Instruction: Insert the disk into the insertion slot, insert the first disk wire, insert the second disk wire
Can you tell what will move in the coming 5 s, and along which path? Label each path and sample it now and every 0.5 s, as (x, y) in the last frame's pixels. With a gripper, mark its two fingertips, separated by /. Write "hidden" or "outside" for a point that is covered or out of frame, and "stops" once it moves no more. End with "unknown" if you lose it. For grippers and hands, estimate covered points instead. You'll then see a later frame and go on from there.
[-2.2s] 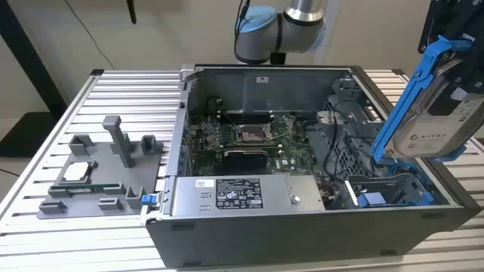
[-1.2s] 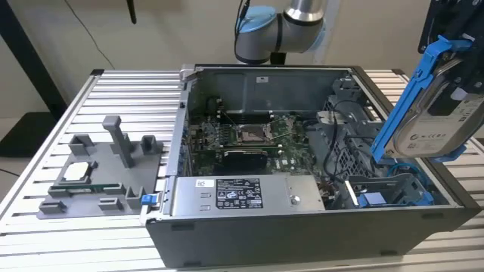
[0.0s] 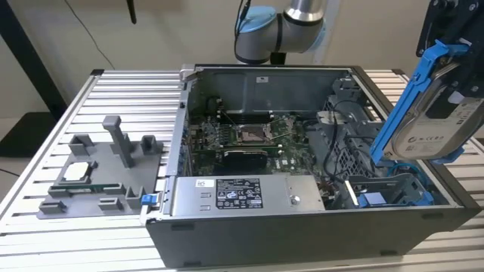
hard disk in blue caddy: (442, 107) (440, 111) (438, 113) (437, 113) (436, 114) (436, 116) (435, 116) (434, 118) (433, 119) stops
gripper: (428, 108)/(428, 108) (426, 111)/(426, 111) (424, 113)/(424, 113) (424, 113)/(424, 113) (423, 114)/(423, 114) (422, 115)/(422, 115) (422, 115)/(422, 115) (421, 117)/(421, 117) (420, 118)/(420, 118) stops

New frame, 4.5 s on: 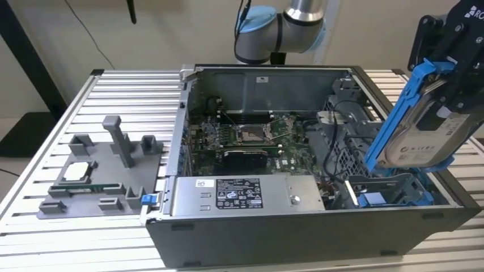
hard disk in blue caddy: (432, 121) (431, 122) (430, 123) (428, 126) (425, 129) (423, 132) (420, 135) (418, 138) (416, 141) (414, 144) (411, 148)
gripper: (419, 120)/(419, 120) (418, 121)/(418, 121) (417, 122)/(417, 122) (417, 122)/(417, 122) (416, 124)/(416, 124) (412, 128)/(412, 128) (408, 132)/(408, 132) (405, 135)/(405, 135) (404, 137)/(404, 137) (402, 140)/(402, 140) (399, 144)/(399, 144)

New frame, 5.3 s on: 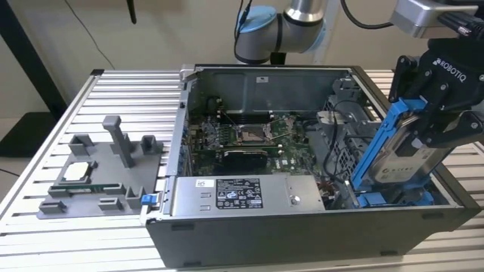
hard disk in blue caddy: (409, 150) (408, 151) (407, 153) (404, 156) (401, 160) (398, 164) (391, 174) (378, 195) (375, 199) stops
gripper: (398, 146)/(398, 146) (398, 148)/(398, 148) (396, 149)/(396, 149) (393, 152)/(393, 152) (390, 156)/(390, 156) (387, 160)/(387, 160) (386, 162)/(386, 162) (377, 133)/(409, 181) (381, 127)/(415, 175) (383, 121)/(419, 169) (382, 118)/(416, 166)

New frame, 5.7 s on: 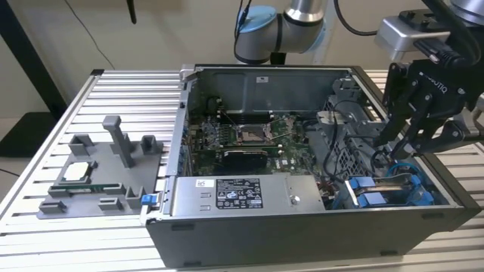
gripper: (381, 120)/(414, 167) (380, 121)/(413, 167) (380, 122)/(412, 168) (380, 124)/(412, 169) (380, 124)/(413, 170) (380, 124)/(413, 170) (380, 125)/(412, 170) (380, 123)/(412, 169) (381, 118)/(413, 164) (374, 116)/(405, 162) (371, 114)/(400, 158)

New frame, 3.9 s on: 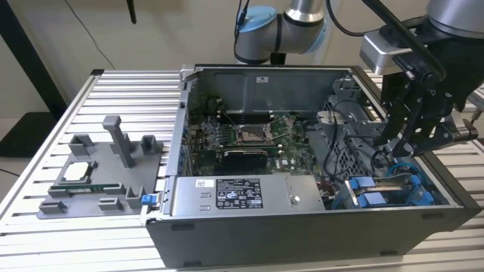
gripper: (382, 119)/(415, 164) (375, 117)/(406, 162) (371, 114)/(401, 159) (369, 113)/(398, 156) (368, 114)/(397, 156) (368, 114)/(397, 157) (368, 113)/(398, 155) (369, 113)/(398, 155) (379, 137)/(379, 137) stops

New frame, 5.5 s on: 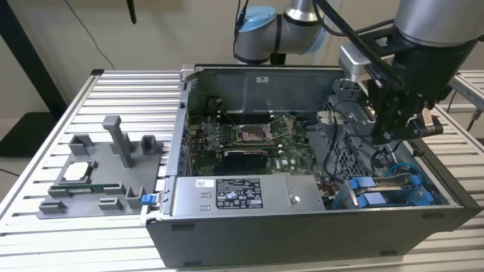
black disk wire: (366, 138) (367, 139) (369, 140) (371, 142) (372, 143) (374, 144) (375, 145) stops
gripper: (379, 138)/(379, 138) (381, 140)/(381, 140) (384, 144)/(384, 144) (388, 148)/(388, 148) (391, 151)/(391, 151) (394, 155)/(394, 155) (396, 157)/(396, 157) (397, 160)/(397, 160) (399, 162)/(399, 162) stops

